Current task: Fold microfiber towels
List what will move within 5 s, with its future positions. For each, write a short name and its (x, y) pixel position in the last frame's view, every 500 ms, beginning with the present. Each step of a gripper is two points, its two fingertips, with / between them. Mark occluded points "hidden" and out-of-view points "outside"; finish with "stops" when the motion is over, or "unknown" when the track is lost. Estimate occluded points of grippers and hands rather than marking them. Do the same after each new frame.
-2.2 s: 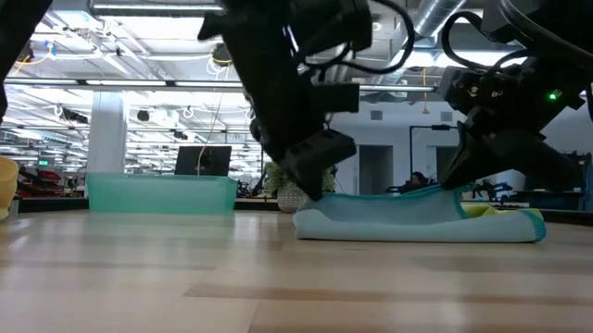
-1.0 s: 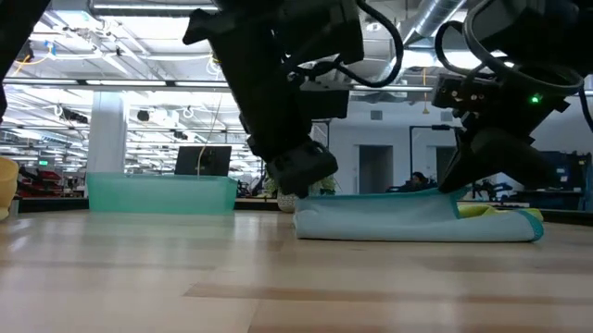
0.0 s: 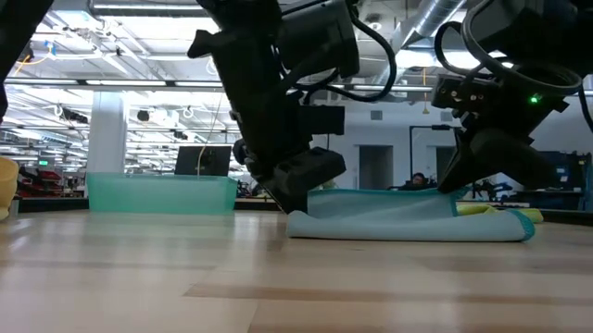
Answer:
light blue microfiber towel: (408, 218) (410, 223) (388, 223) (373, 223) (373, 223) (369, 222) (367, 222) (394, 225) (409, 226) (415, 227) (450, 230)
robot's left gripper: (296, 224)/(297, 225) (311, 198)/(311, 199) (283, 194)/(283, 194) (286, 187)/(291, 190) (282, 177)/(295, 186) (266, 212)/(269, 215) (282, 173)/(284, 174) (253, 198)/(255, 200) (313, 182)/(315, 183) (284, 225)/(286, 226) (338, 192)/(340, 193)
robot's right gripper: (442, 191)/(442, 190) (437, 189)/(437, 185) (440, 175)/(437, 164) (441, 182)/(437, 176) (431, 188)/(426, 187) (482, 226)/(472, 225) (448, 164)/(439, 167) (462, 236)/(453, 236) (468, 149)/(458, 154) (516, 256)/(501, 257) (475, 180)/(468, 182)

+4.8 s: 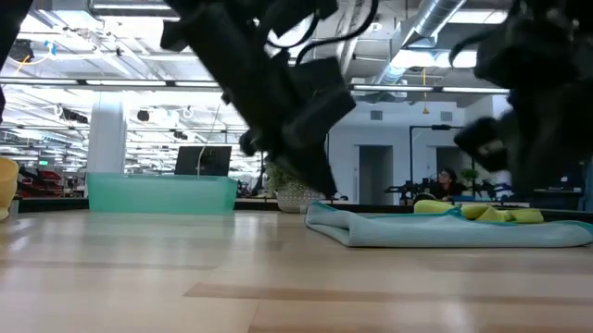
light blue microfiber towel: (448, 229) (451, 231) (456, 231) (460, 231) (463, 231) (459, 231) (446, 230) (437, 230) (439, 231) stops
robot's left gripper: (330, 194)/(332, 194) (335, 247)/(336, 248) (341, 190)/(342, 191) (317, 222)/(318, 224) (306, 228)/(308, 230) (299, 188)/(300, 190) (307, 219)/(308, 221) (293, 207)/(295, 208) (299, 213)/(300, 215) (319, 190)/(320, 192) (336, 195)/(338, 196)
robot's right gripper: (522, 190)/(510, 193) (469, 240)/(465, 239) (472, 197)/(468, 198) (382, 190)/(380, 191) (395, 245)/(392, 245) (403, 134)/(401, 135) (506, 220)/(504, 220) (525, 215)/(522, 215) (564, 240)/(560, 240) (575, 159)/(571, 160) (493, 193)/(456, 186)

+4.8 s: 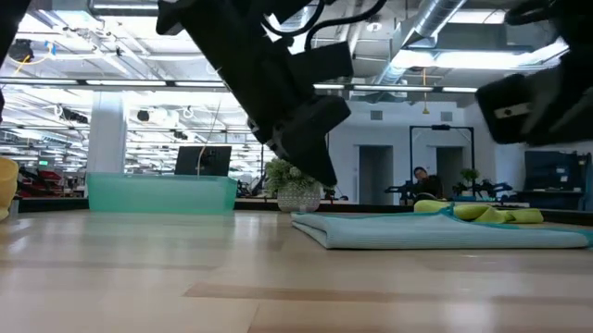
light blue microfiber towel: (441, 231) (447, 233) (453, 235) (475, 239) (485, 250) (480, 251) (493, 253) (506, 256) (509, 243) (498, 221) (492, 220)
robot's left gripper: (330, 183)/(331, 185) (329, 215)/(331, 217) (350, 203)/(352, 204) (367, 229)/(369, 230) (376, 220)/(377, 221) (426, 119)/(428, 121) (424, 251)/(426, 308) (409, 291)/(408, 314) (425, 298)/(425, 299) (434, 106)/(434, 106) (355, 161)/(355, 161)
robot's right gripper: (548, 144)/(515, 147) (473, 247)/(434, 227) (484, 247)/(482, 246) outside/(590, 187) outside/(584, 263) outside outside outside outside outside (591, 155)/(577, 155)

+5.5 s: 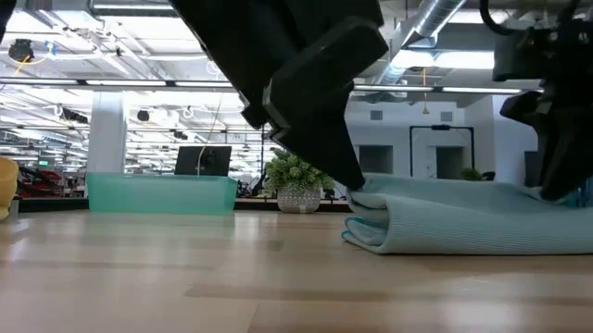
light blue microfiber towel: (486, 218) (482, 228) (482, 228) (482, 228) (484, 227) (491, 230) stops
robot's left gripper: (354, 186)/(354, 186) (335, 194)/(339, 196) (398, 139)/(419, 136) (376, 202)/(388, 206) (394, 159)/(406, 161) (375, 203)/(384, 210) (381, 196)/(391, 202) (370, 204)/(380, 212) (374, 176)/(384, 182) (335, 225)/(343, 233) (334, 197)/(341, 205)
robot's right gripper: (551, 200)/(543, 197) (557, 213)/(548, 210) (549, 210)/(532, 206) (534, 191)/(519, 192) (523, 191)/(522, 191) (551, 221)/(549, 220) (519, 155)/(509, 159) (559, 221)/(552, 220) (550, 167)/(542, 169) (564, 235)/(546, 230) (543, 144)/(514, 155)

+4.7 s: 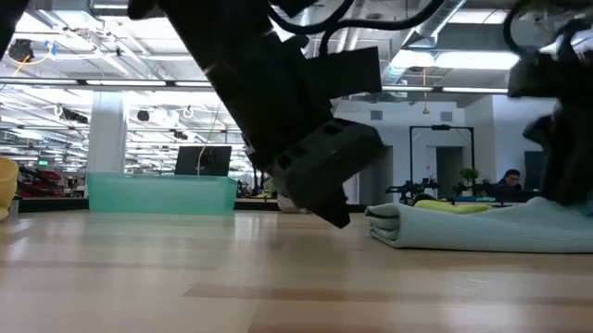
light blue microfiber towel: (494, 228) (494, 228) (494, 228) (490, 227) (485, 227) (486, 227) (494, 226) (496, 220) (491, 214) (486, 209) (486, 207)
robot's left gripper: (334, 215)/(341, 223) (345, 193)/(354, 201) (390, 176)/(401, 181) (414, 168)/(427, 171) (388, 183)/(399, 189) (408, 156)/(427, 162) (417, 183)/(456, 183) (428, 201)/(466, 196) (422, 223)/(457, 209) (431, 231)/(458, 210) (447, 216)/(450, 214)
robot's right gripper: (564, 205)/(543, 203) (558, 164)/(522, 170) (545, 199)/(523, 200) (486, 205)/(459, 203) (465, 251)/(448, 248) (480, 230)/(474, 229) (479, 223)/(472, 222) (490, 212)/(484, 210) (469, 191)/(465, 189) (464, 186)/(458, 184) (477, 190)/(461, 183)

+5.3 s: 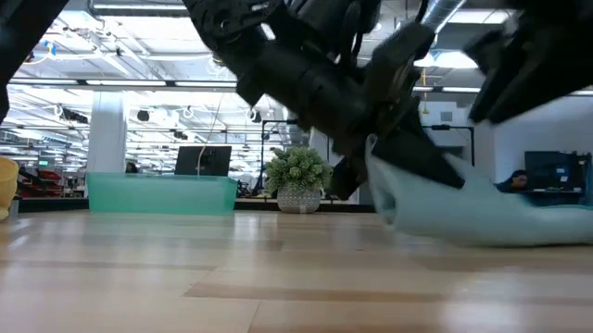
light blue microfiber towel: (486, 205) (435, 141) (359, 96) (233, 125) (208, 135) (208, 146) (208, 157) (198, 164) (203, 158) (217, 149) (217, 149)
robot's left gripper: (459, 188)/(461, 187) (436, 83)/(437, 81) (337, 58)/(337, 57) (240, 102)/(240, 101) (212, 117)/(213, 117) (203, 143)/(204, 142) (211, 150)/(211, 149) (187, 167)/(187, 166) (203, 151)/(204, 150) (218, 143)/(218, 142) (243, 106)/(243, 105)
robot's right gripper: (492, 123)/(473, 121) (576, 16)/(544, 28) (573, 18)/(541, 30) (471, 103)/(459, 98) (406, 143)/(402, 134) (393, 154)/(388, 149) stops

